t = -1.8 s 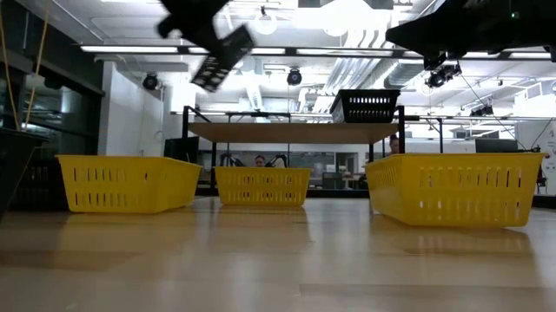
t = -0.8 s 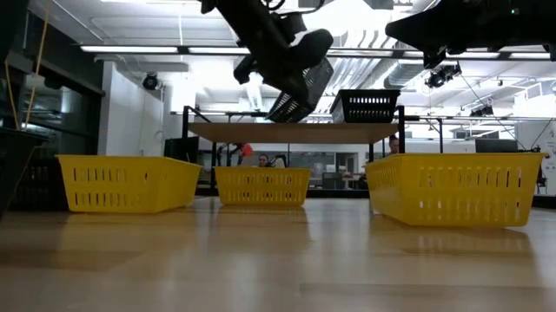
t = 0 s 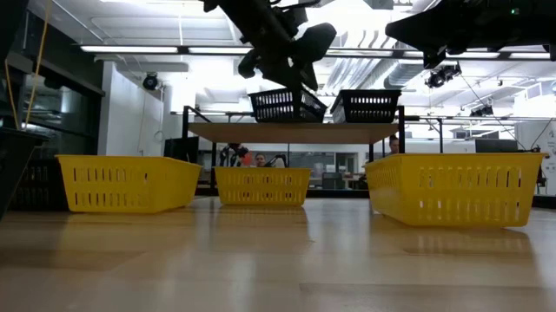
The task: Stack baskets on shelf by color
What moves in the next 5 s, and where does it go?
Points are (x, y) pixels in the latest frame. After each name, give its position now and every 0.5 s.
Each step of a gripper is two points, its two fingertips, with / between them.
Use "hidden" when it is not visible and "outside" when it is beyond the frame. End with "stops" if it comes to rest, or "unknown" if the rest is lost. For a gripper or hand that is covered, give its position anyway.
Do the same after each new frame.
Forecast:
black slotted basket: (288, 106) (288, 106) (288, 106) (292, 105) (300, 105) stops
robot's left gripper: (300, 87)/(311, 86) (263, 51)/(269, 51) (238, 100)/(238, 100) (253, 101)/(253, 101) (266, 93)/(266, 93) (264, 64)/(264, 64) (313, 71)/(313, 71) (302, 103)/(302, 103) (296, 107)/(296, 107) (298, 101)/(298, 101) (299, 98)/(299, 98)

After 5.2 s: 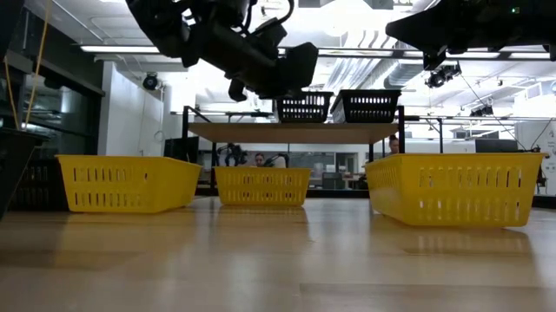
robot's left gripper: (300, 95)/(300, 95) (299, 96)/(299, 96) (299, 23)/(299, 23) outside outside stops
robot's right gripper: (385, 29)/(385, 29) (385, 29)/(385, 29) (385, 29)/(385, 29) (385, 27)/(385, 27) (385, 26)/(385, 26) outside outside/(407, 9) outside outside outside outside

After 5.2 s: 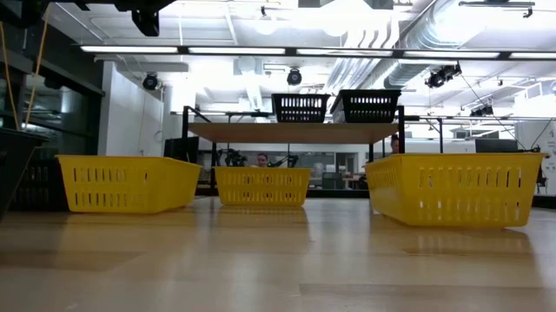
black slotted basket: hidden hidden (435, 13) (338, 34) (294, 57) (305, 77) (302, 87) (300, 91) (300, 96) (300, 100) (300, 102)
robot's right gripper: outside outside outside (309, 18)/(310, 18) (317, 62)/(317, 62) (324, 71)/(325, 72) (317, 83)/(319, 84) (317, 83)/(318, 84) (317, 83)/(319, 84) (311, 80)/(324, 86) (344, 57)/(348, 58)

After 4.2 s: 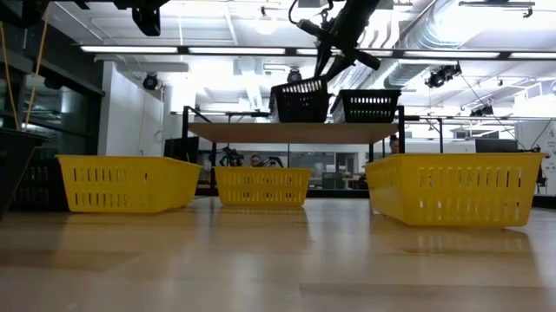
yellow slotted basket: (129, 184) (129, 184) (129, 184) (129, 184) (129, 184) (129, 184) (129, 184) (129, 184) (129, 184) (129, 184) (146, 184)
robot's left gripper: outside outside outside outside (196, 4)/(196, 4) (196, 9)/(196, 9) (196, 8)/(196, 8) (193, 25)/(192, 24) (130, 136)/(129, 134) (103, 160)/(97, 164) (95, 178)/(87, 184)
robot's right gripper: (315, 82)/(321, 85) (318, 76)/(330, 82) (351, 56)/(352, 56) (389, 66)/(389, 66) outside stops

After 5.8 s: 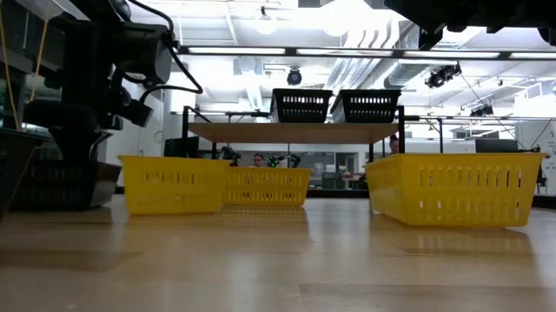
black slotted basket: (61, 185) (104, 129) (151, 82) (212, 70) (272, 58) (305, 54) (298, 65) (297, 71) (297, 86) (298, 101) (298, 101)
yellow slotted basket: (175, 185) (183, 185) (189, 185) stops
yellow slotted basket: (262, 186) (273, 186) (281, 185) stops
robot's left gripper: (88, 182)/(87, 182) (117, 132)/(117, 132) (169, 54)/(169, 54) outside (275, 23)/(275, 23) (281, 55)/(281, 55) (269, 62)/(269, 62) (267, 64)/(268, 64) (265, 64)/(272, 61) (262, 46)/(275, 40) (254, 36)/(263, 32)

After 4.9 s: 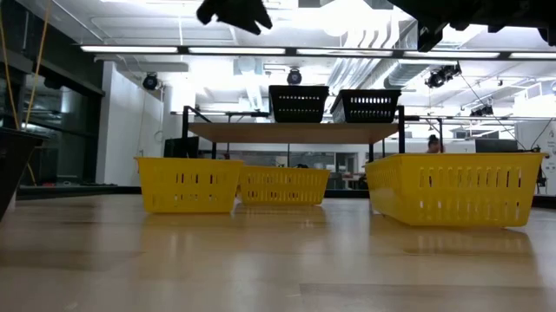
black slotted basket: (7, 172) (7, 172) (7, 172) (7, 172) (7, 172) (7, 172) (9, 173) (13, 175) (17, 177) (57, 106) (215, 52)
robot's left gripper: (257, 31)/(267, 27) (240, 42)/(243, 35) (226, 55)/(224, 46) (224, 43)/(218, 32) (204, 106)/(184, 94) (121, 137)/(79, 126) (56, 130)/outside (32, 185)/outside (40, 193)/(15, 192) (95, 125)/(94, 125) (255, 48)/(255, 48)

